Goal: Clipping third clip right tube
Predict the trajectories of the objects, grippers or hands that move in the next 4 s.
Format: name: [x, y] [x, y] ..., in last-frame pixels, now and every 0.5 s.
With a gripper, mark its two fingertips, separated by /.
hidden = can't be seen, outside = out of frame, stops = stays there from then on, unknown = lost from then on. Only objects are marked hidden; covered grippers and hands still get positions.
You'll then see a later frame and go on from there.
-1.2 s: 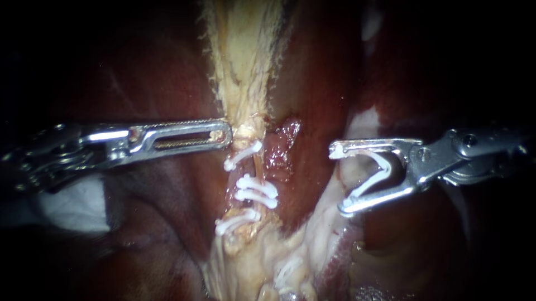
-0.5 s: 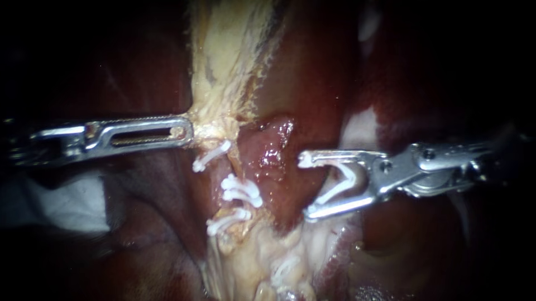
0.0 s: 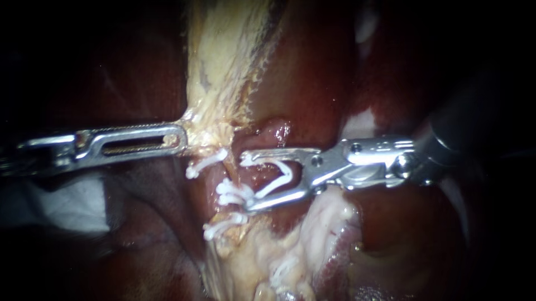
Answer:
white surgical clip: [271, 176] [245, 179] [257, 183] [265, 170] [250, 173] [242, 177] [233, 181] [228, 180] [228, 169]
right gripper: [242, 158]/[247, 207] [217, 157]/[216, 206] [229, 164]/[236, 211] [237, 152]/[241, 197] [226, 155]/[225, 201] [216, 161]/[218, 205] [205, 168]/[210, 210] [200, 171]/[204, 204] [200, 168]/[200, 182]

